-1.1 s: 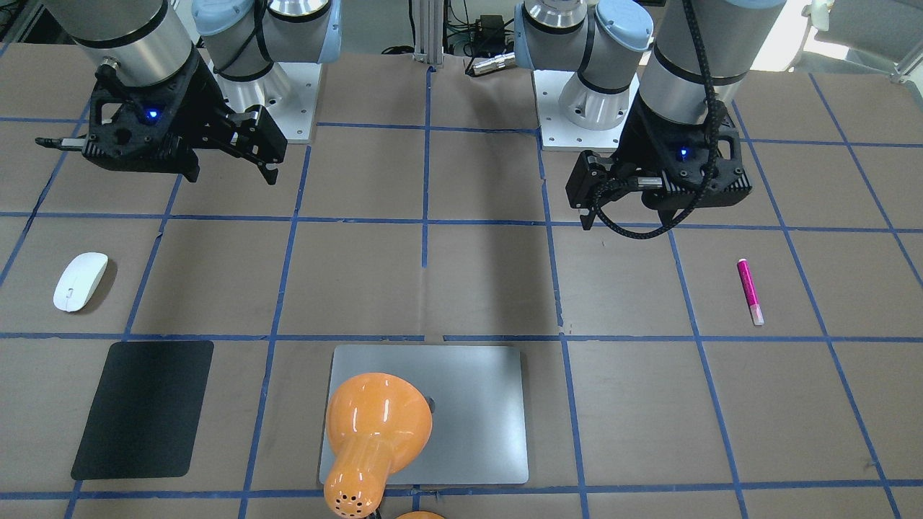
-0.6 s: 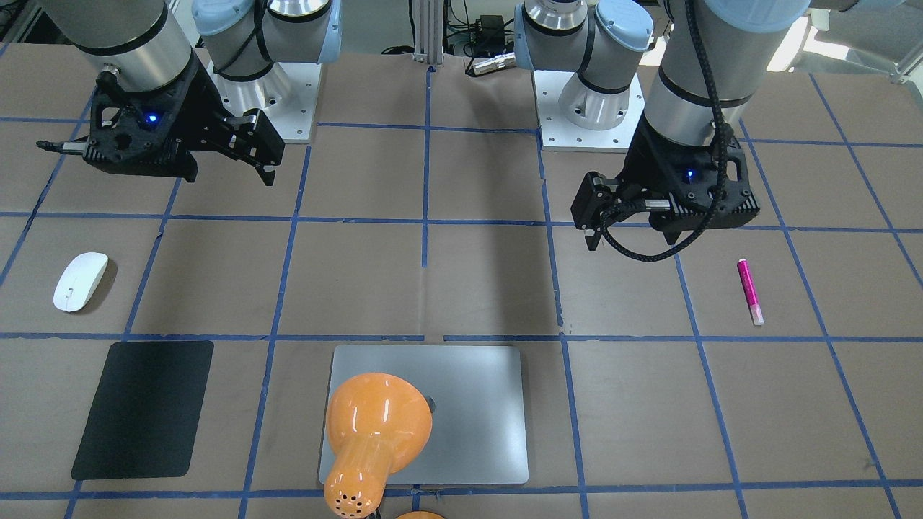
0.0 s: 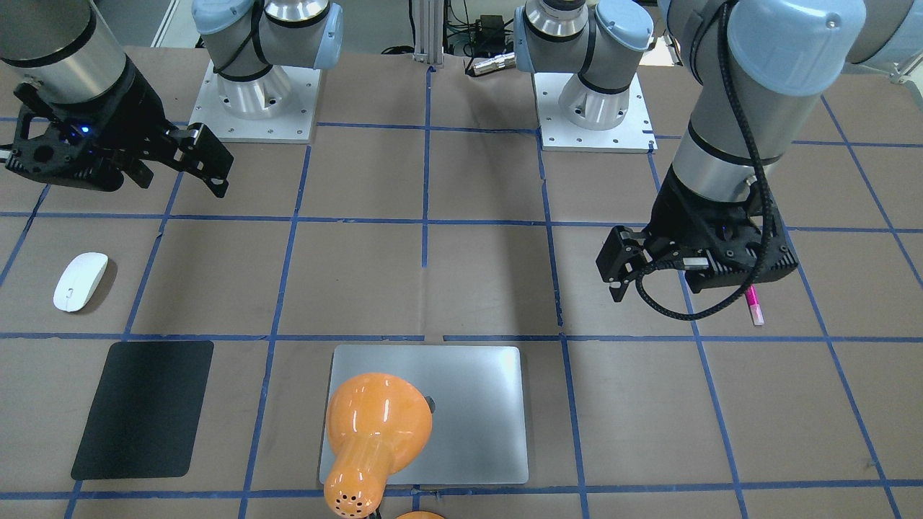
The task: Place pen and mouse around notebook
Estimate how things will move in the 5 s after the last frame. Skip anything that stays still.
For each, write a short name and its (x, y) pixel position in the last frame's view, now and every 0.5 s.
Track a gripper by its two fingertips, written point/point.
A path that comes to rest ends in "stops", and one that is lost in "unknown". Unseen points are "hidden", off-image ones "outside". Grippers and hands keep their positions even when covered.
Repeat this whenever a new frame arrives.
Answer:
white computer mouse: (81, 281) (81, 281) (81, 281) (81, 281) (81, 281) (81, 281) (81, 281) (73, 284) (63, 287) (52, 291) (84, 353)
pink pen: (750, 291) hidden hidden (750, 291) (750, 291) (750, 291) (750, 291) (749, 290) (748, 289) (747, 288) (696, 283)
robot's left gripper: (686, 287)/(616, 295) (708, 338)/(636, 348) (751, 383)/(680, 395) (807, 391)/(745, 403) (807, 335)/(745, 345) (892, 238)/(836, 233) (836, 276)/(790, 272) (773, 301)/(732, 294) (755, 296)/(739, 294) (751, 294)/(743, 293) (711, 283)/(704, 285)
robot's right gripper: (223, 191)/(154, 183) (214, 189)/(146, 178) (193, 211)/(125, 200) (121, 250)/(55, 240) (85, 261)/(26, 252) (97, 266)/(43, 259) (103, 278)/(51, 272) (108, 280)/(57, 276) (104, 282)/(59, 279) (79, 289)/(43, 286) (101, 345)/(60, 348)

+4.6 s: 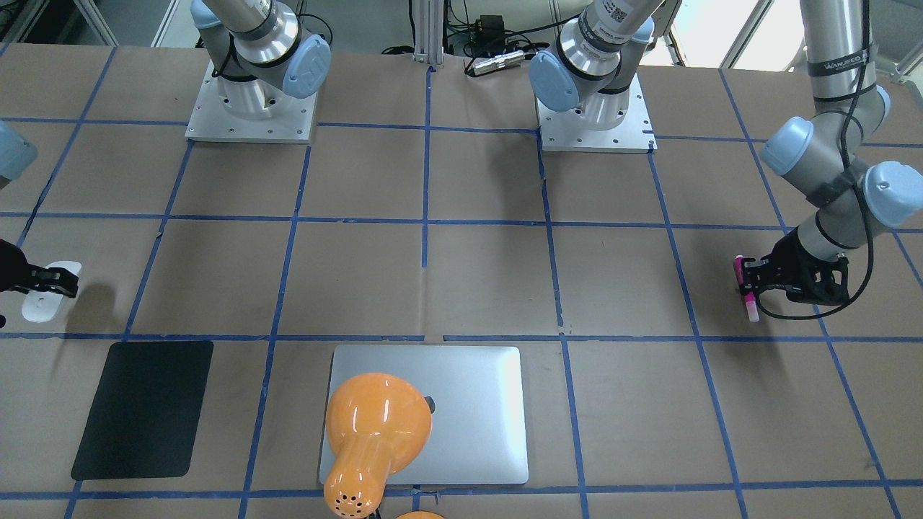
white computer mouse: (50, 291) (90, 363) (128, 398) (151, 415) stops
pink pen: (747, 288) (688, 282) (572, 278) (479, 280) (439, 289) (430, 290) stops
robot's left gripper: (749, 292)/(741, 291) (700, 283)/(693, 286) (575, 283)/(571, 290) (478, 277)/(476, 285) (442, 285)/(440, 293) (437, 277)/(431, 303) (488, 249)/(450, 284) (622, 205)/(561, 213) (688, 186)/(624, 180) (676, 194)/(610, 188) (664, 193)/(598, 190)
robot's right gripper: (75, 293)/(39, 291) (109, 356)/(67, 360) (163, 411)/(123, 414) (182, 411)/(132, 415) (180, 411)/(118, 416) (200, 367)/(131, 368) (256, 290)/(186, 286) (273, 237)/(200, 231) (276, 220)/(204, 216) (267, 205)/(194, 200) (273, 201)/(202, 196)

